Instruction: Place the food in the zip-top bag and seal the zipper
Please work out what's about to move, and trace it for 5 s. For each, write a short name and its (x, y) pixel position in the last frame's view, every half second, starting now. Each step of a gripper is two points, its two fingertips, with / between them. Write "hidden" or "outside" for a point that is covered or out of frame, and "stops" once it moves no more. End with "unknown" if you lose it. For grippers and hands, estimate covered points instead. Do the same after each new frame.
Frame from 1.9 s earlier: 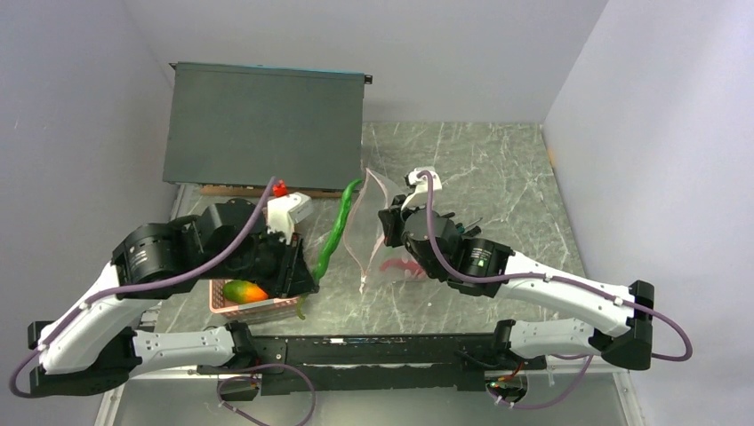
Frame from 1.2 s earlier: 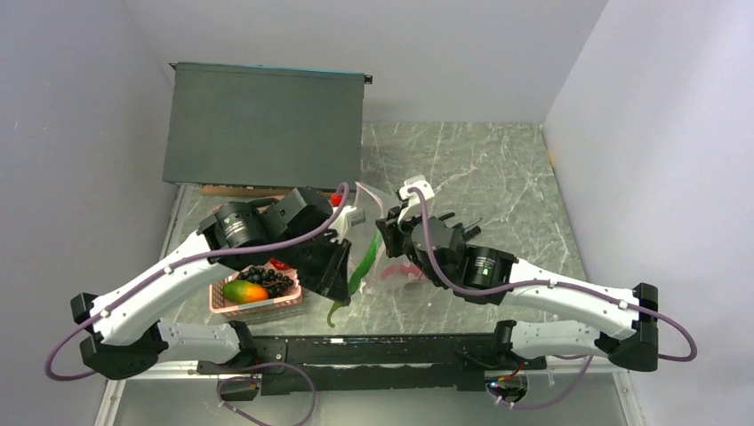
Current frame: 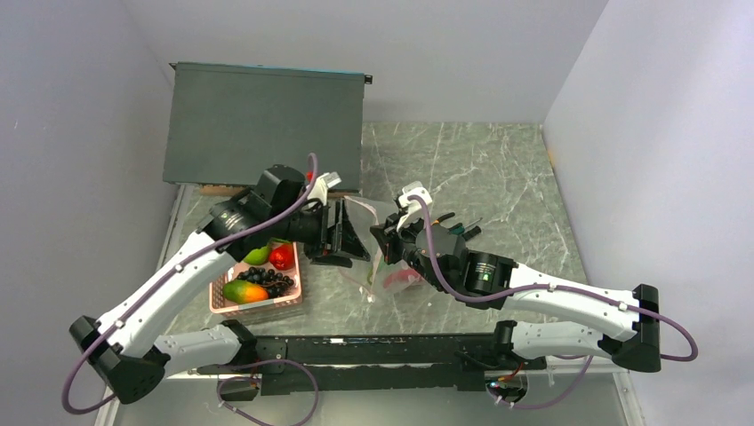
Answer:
dark green cucumber: hidden (259, 232) (259, 232) (259, 232) (259, 232) (257, 232) (257, 232) (257, 233) (249, 227) (245, 238) (270, 243)
robot's left gripper: (351, 263)/(368, 257) (297, 261)/(321, 263) (271, 286)/(299, 279) (267, 277)/(295, 258) (279, 268)/(288, 244) (276, 252)/(278, 236) (274, 248)/(276, 230) (279, 249)/(281, 235) (274, 243)/(274, 240) (267, 255)/(267, 252) (274, 276)/(275, 274)

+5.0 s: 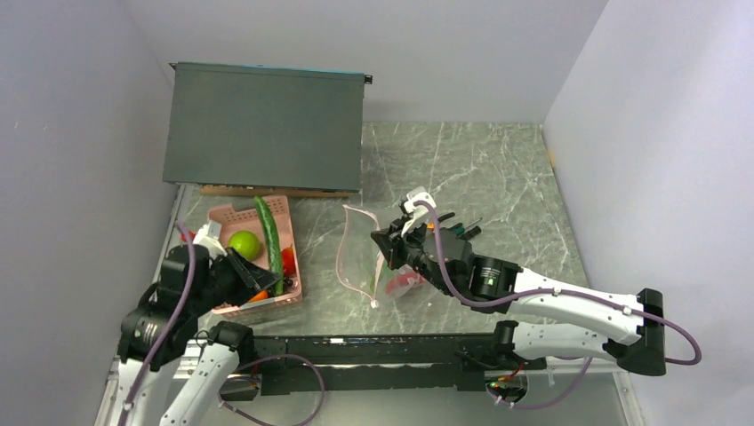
dark green cucumber: (272, 244) (308, 246) (336, 275) (347, 274) (366, 256) (379, 249) (387, 249) stops
robot's left gripper: (275, 278)/(277, 276) (289, 283)/(291, 283) (309, 302)/(311, 302) (324, 294)/(326, 294) (348, 270)/(349, 269) (355, 264)/(364, 260) (345, 266)/(358, 262) (294, 258)/(317, 256) (250, 288)/(281, 271) (244, 283)/(274, 264) (250, 281)/(276, 261)

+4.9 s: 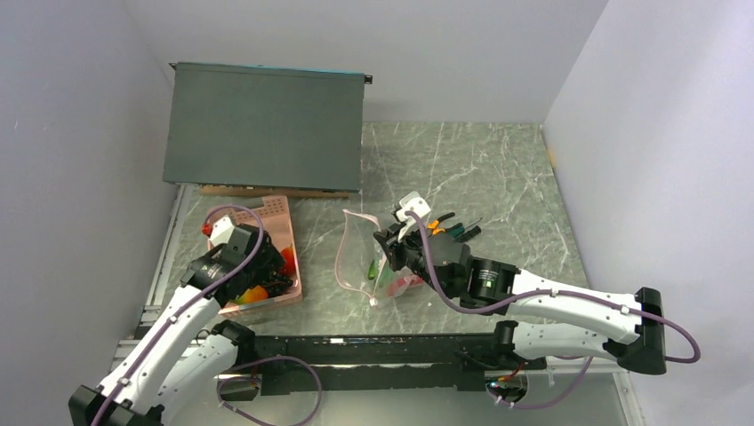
bunch of dark grapes: (266, 281) (266, 282) (265, 287) (267, 286) (270, 278) (266, 266) (296, 259) (334, 268) (355, 267) (371, 270) (366, 264)
robot's left gripper: (248, 282)/(276, 261) (251, 281)/(269, 264) (257, 290)/(269, 276) (263, 276)/(264, 275) (262, 269)/(262, 269) (255, 258)/(255, 258) (290, 249)/(290, 249) (340, 259)/(340, 259) (351, 256)/(351, 256) (371, 258)/(371, 258) (365, 251)/(365, 251)
robot's right gripper: (375, 232)/(375, 232) (389, 223)/(389, 223) (394, 222)/(394, 221) (391, 223)/(391, 223) (389, 224)/(390, 224) (389, 224)/(390, 224) (386, 227)/(387, 227) (382, 230)/(382, 229) (386, 227)/(387, 227) (384, 231)/(385, 231) (383, 235)/(384, 234)

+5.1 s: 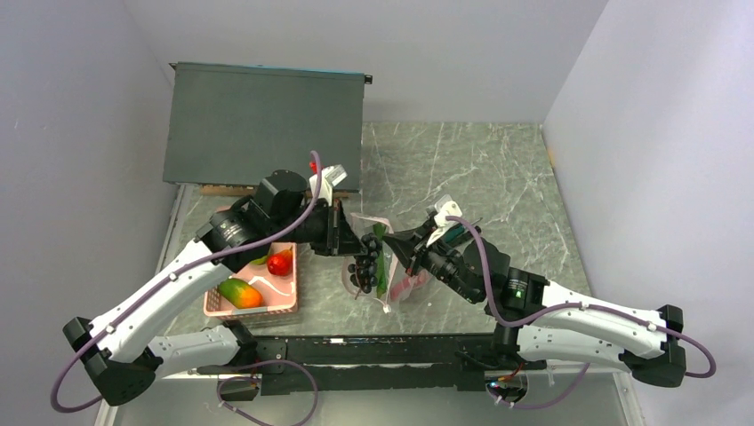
bunch of dark grapes: (365, 264) (365, 257) (368, 255) (380, 267) (390, 271) stops
green and orange mango: (240, 293) (240, 293) (240, 293) (240, 293) (240, 293) (240, 293) (240, 293) (243, 297) (245, 292) (247, 272) (262, 253)
robot's left gripper: (365, 250)/(365, 250) (364, 243)/(364, 243) (368, 240)/(368, 240) (361, 237)/(378, 232) (331, 244)/(349, 242) (264, 267)/(294, 253) (250, 288)/(284, 268) (236, 307)/(260, 280) (240, 304)/(255, 287) (239, 287)/(255, 270) (255, 264)/(271, 252)

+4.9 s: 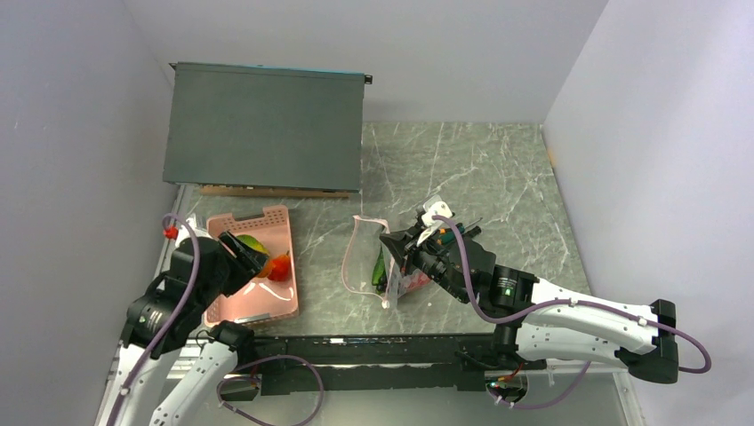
green and orange mango: (251, 258) (309, 233) (368, 258) (372, 262) (379, 266) hidden hidden hidden hidden hidden hidden
red-orange pear: (278, 268) (278, 268) (278, 268) (278, 268) (278, 268) hidden (278, 268) (278, 268) (278, 269) (274, 266) (275, 249)
robot's left gripper: (248, 270)/(265, 256) (302, 245)/(313, 242) (357, 266)/(368, 272) (357, 266)/(372, 270) (353, 254)/(376, 258) (304, 257)/(331, 258) (259, 287)/(289, 272) (252, 284)/(280, 262) (264, 286)/(285, 263) (268, 280)/(279, 269) (266, 267)/(279, 257)

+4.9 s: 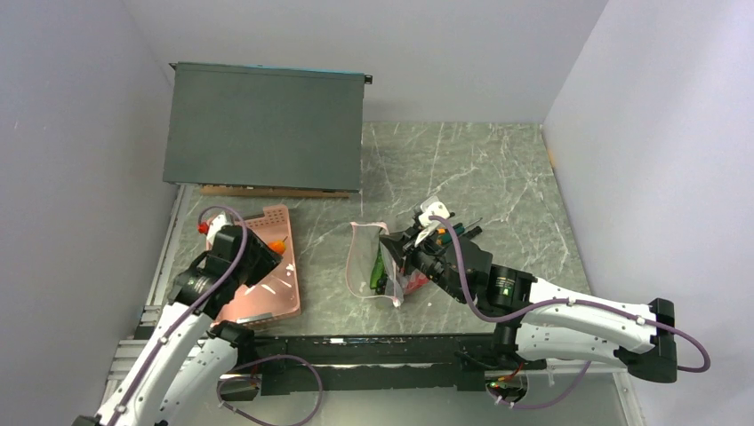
long green chili pepper: (384, 271) (382, 271) (381, 272) (381, 272) (381, 272) (381, 272) (382, 268) (383, 260) stops
red-orange pear: (270, 249) (316, 248) (347, 246) (350, 255) (364, 261) (363, 278) stops
robot's left gripper: (266, 268)/(278, 257) (312, 262)/(322, 257) (340, 251)/(351, 252) (334, 265)/(351, 266) (346, 258)/(371, 260) (337, 255)/(366, 257) (335, 277)/(352, 276) (361, 254)/(361, 254) (331, 266)/(348, 265) (269, 285)/(297, 274) (236, 283)/(268, 261)
robot's right gripper: (381, 235)/(381, 235) (379, 236)/(380, 236) (378, 237)/(378, 237) (380, 235)/(380, 235) (379, 235)/(380, 235) (380, 235)/(380, 235) (380, 235)/(380, 235) (386, 229)/(386, 229) stops

